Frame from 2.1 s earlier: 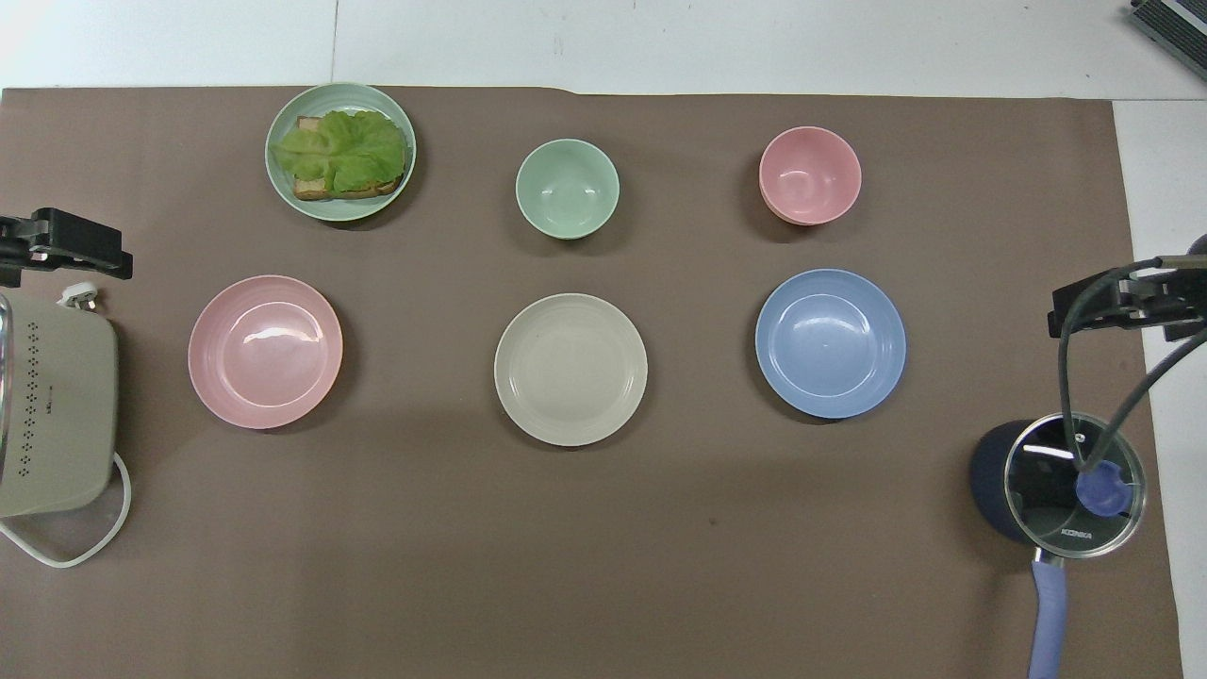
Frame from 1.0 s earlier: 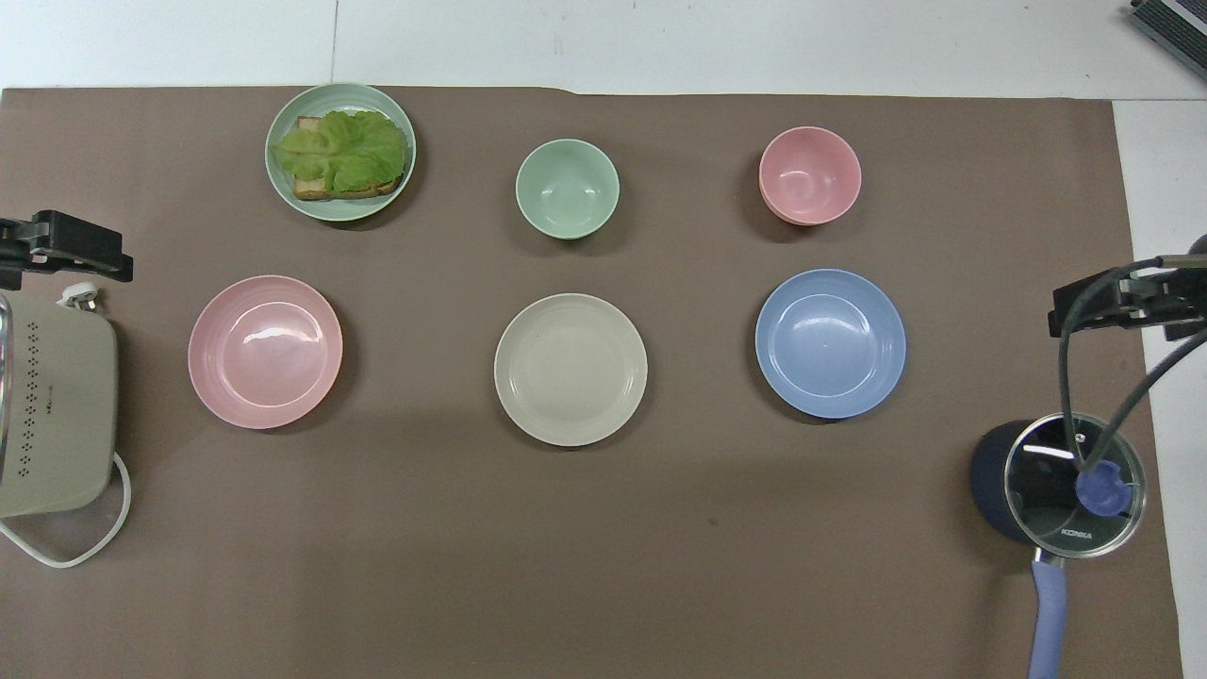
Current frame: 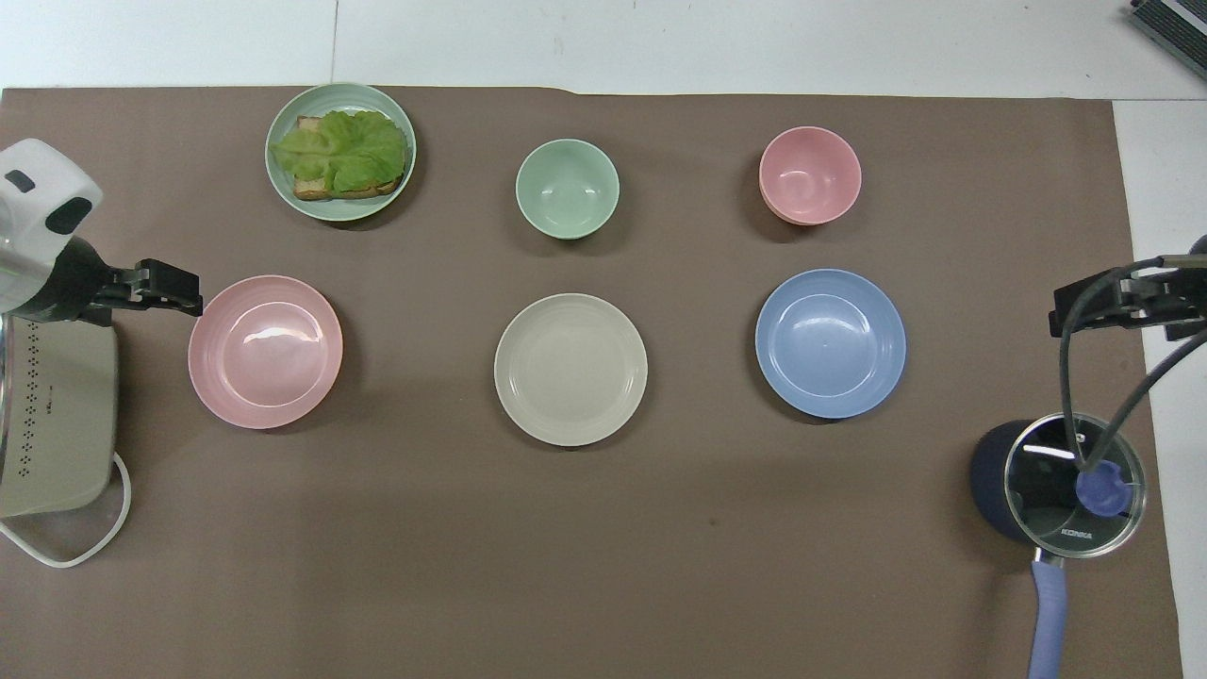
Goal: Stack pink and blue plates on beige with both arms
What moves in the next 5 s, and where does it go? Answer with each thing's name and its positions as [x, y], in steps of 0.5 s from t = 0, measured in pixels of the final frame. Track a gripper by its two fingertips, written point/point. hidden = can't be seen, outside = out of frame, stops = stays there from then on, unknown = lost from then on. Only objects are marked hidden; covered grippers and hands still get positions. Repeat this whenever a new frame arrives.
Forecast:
pink plate: [266, 351] [266, 351] [266, 351] [266, 351] [273, 355] [282, 360] [307, 361] [401, 361] [536, 367] [567, 367] [571, 368]
robot's left gripper: [193, 305]/[107, 315] [245, 329]/[172, 339] [228, 345]/[160, 360] [231, 363]/[175, 377] [209, 373]/[198, 376] [203, 384]/[199, 385] [205, 374]/[202, 375] [315, 371]/[311, 371] [463, 375]/[460, 376] [490, 377]/[487, 378] [500, 379]/[492, 380]

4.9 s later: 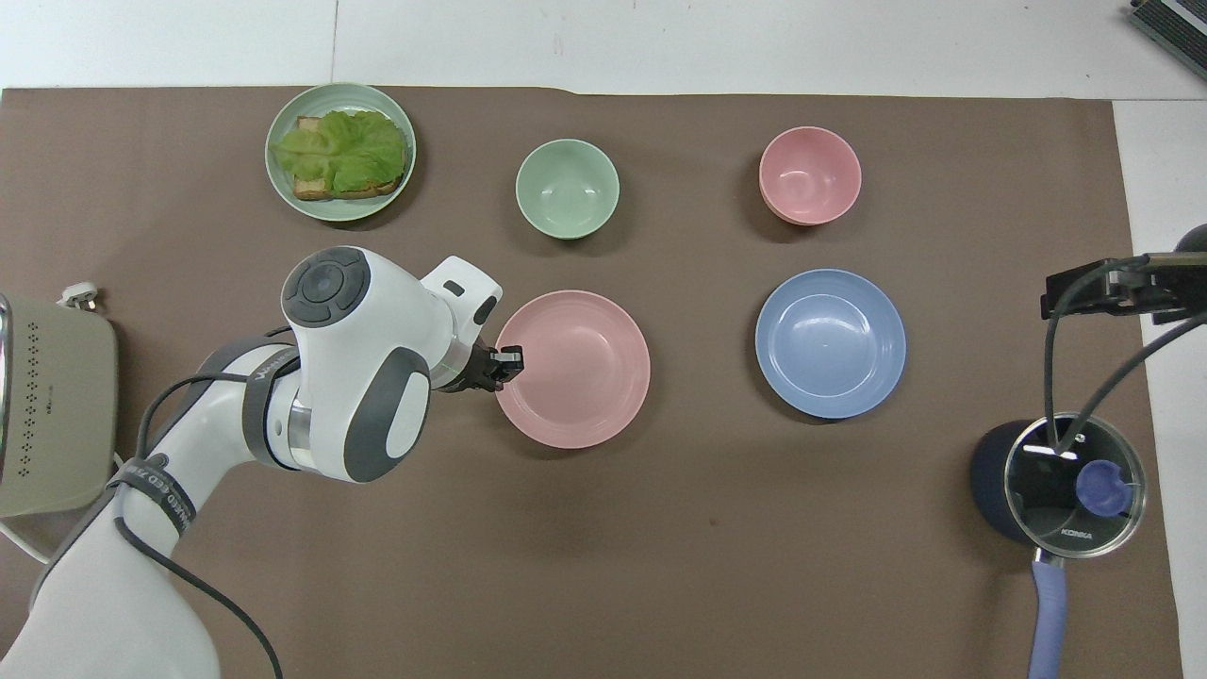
blue plate: [830, 343] [830, 343] [830, 343] [830, 343] [830, 343] [827, 343] [815, 340] [810, 330] [749, 330] [645, 339] [594, 358]
robot's left gripper: [497, 379]/[493, 379] [520, 364]/[464, 376] [390, 309]/[317, 324] [196, 293]/[99, 295] [150, 292]/[48, 295] stops
robot's right gripper: [1156, 310]/[1051, 306] [1093, 313]/[999, 311] [998, 315]/[921, 314] [954, 325]/[885, 326] [944, 336]/[878, 337] [917, 346]/[863, 345] [884, 343]/[877, 342] [885, 331]/[883, 331] [859, 329]/[856, 329] [729, 348]/[727, 347] [676, 368]/[673, 368]

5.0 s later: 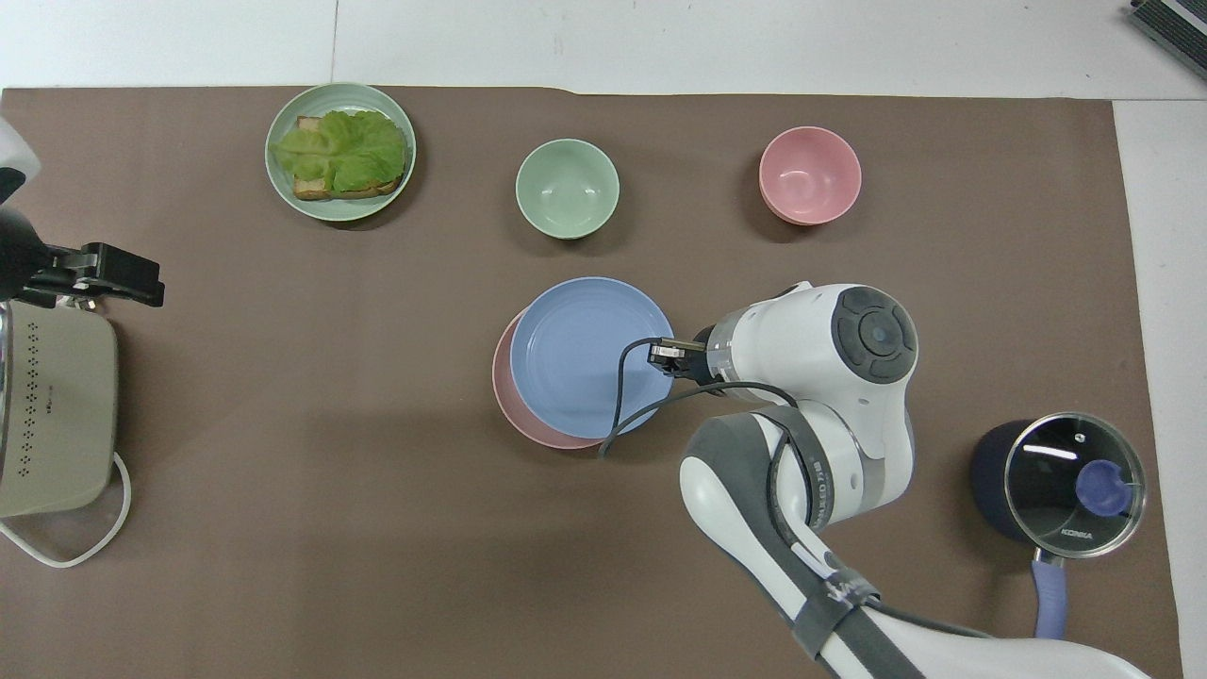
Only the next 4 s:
blue plate: [592, 358] [572, 381] [573, 373] stops
robot's right gripper: [675, 369]/[673, 368] [654, 388]/[651, 388] [654, 381]/[652, 381] [652, 375]/[650, 374] [651, 376]/[648, 376] [687, 362]/[635, 350] [901, 318]/[826, 294] [1120, 325]/[1019, 303] [1172, 317]/[1059, 298]

